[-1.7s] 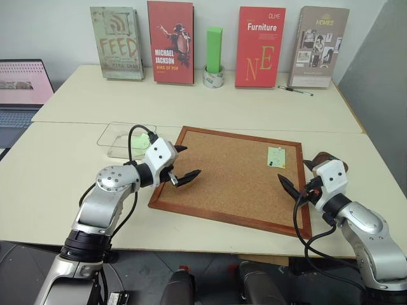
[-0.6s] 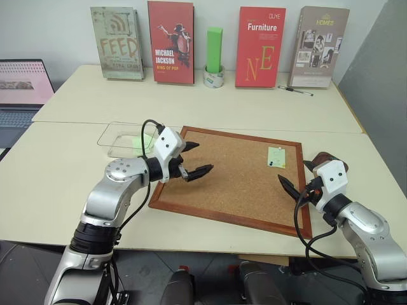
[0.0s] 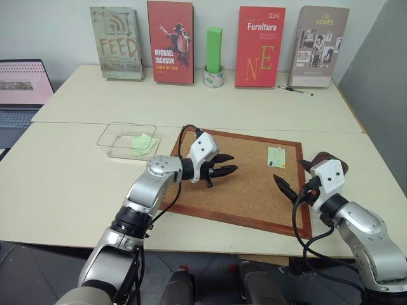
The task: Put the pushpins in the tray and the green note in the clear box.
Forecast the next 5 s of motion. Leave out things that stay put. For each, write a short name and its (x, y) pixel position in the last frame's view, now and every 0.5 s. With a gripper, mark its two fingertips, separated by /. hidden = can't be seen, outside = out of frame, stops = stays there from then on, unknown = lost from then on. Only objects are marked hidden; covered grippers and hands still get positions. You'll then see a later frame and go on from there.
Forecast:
left gripper: (234, 158)/(238, 167) (238, 165)/(241, 171) (242, 172)/(244, 174) (242, 173)/(244, 175) stops
right gripper: (273, 174)/(297, 161) (273, 161)/(294, 152) (274, 147)/(291, 142) (274, 147)/(284, 146) (276, 146)/(281, 146) (279, 143)/(282, 142) (288, 131)/(291, 129) (308, 150)/(310, 148) (317, 163)/(321, 161) (303, 166)/(313, 162) (283, 166)/(297, 161)

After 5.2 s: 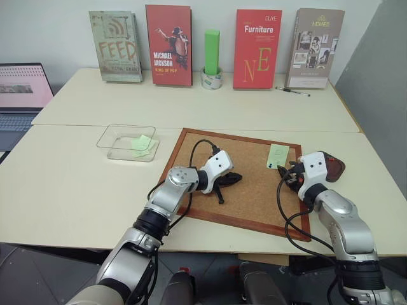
yellow pushpin: hidden (282, 167) (282, 167) (282, 167) (282, 167) (283, 160) hidden hidden hidden hidden (331, 173)
right gripper: (277, 165)/(289, 161) (280, 167)/(286, 163) (282, 166)/(289, 163) (280, 167)/(287, 164) (280, 168)/(283, 165) (282, 161)/(285, 158) (305, 156)/(308, 154) (324, 170)/(327, 167) (326, 170)/(331, 167) (324, 168)/(332, 163) (289, 172)/(300, 165)

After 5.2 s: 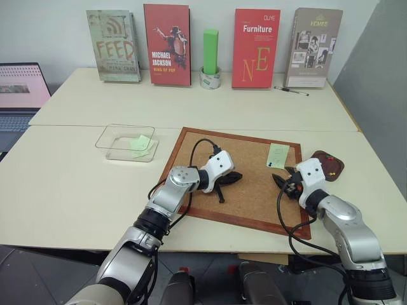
green paper note: (277, 156) (277, 156) (278, 156) (277, 145) (272, 138) (264, 136) (255, 135) (247, 134) (244, 132) (242, 131) (237, 135)
blue pushpin: (270, 164) (270, 164) (270, 164) (269, 154) (264, 149) (255, 149) (247, 148) (241, 149) (240, 147) (240, 142) hidden
left gripper: (242, 174)/(243, 176) (242, 174)/(243, 176) (242, 174)/(243, 176) (242, 173)/(243, 174) (234, 153)/(238, 160) (230, 134)/(241, 148) (237, 129)/(250, 142) (246, 129)/(255, 136) (249, 133)/(251, 135) (246, 131)/(248, 133) (242, 133)/(244, 135)
right gripper: (272, 173)/(284, 167) (266, 166)/(279, 160) (268, 165)/(274, 161) (267, 155)/(270, 152) (262, 149)/(264, 146) (254, 149)/(256, 146) (246, 149)/(248, 146) (240, 150)/(242, 147) (238, 148)/(240, 145) (248, 144)/(250, 141) (298, 149)/(300, 147)

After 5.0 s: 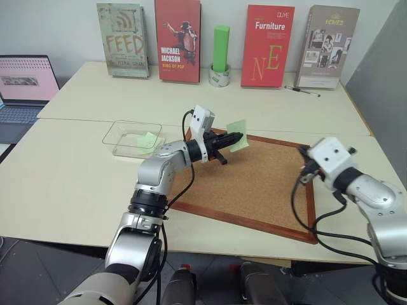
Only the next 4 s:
green paper note: (237, 135) (238, 142) (239, 146) (239, 146) (201, 134) (133, 125) (131, 132) (138, 135) (140, 136)
left gripper: (242, 133)/(244, 135) (242, 140)/(244, 142) (244, 144)/(245, 145) (244, 143)/(245, 145) (205, 131)/(207, 133) (137, 121)/(139, 123) (130, 127)/(134, 131) (128, 122)/(142, 135) (160, 121)/(176, 139)
right gripper: (298, 149)/(300, 147) (321, 168)/(323, 165) (321, 168)/(324, 165) (327, 167)/(335, 159) (258, 152)/(269, 140) (214, 155)/(222, 141) (207, 159)/(214, 144) (206, 159)/(214, 143) (228, 160)/(238, 147)

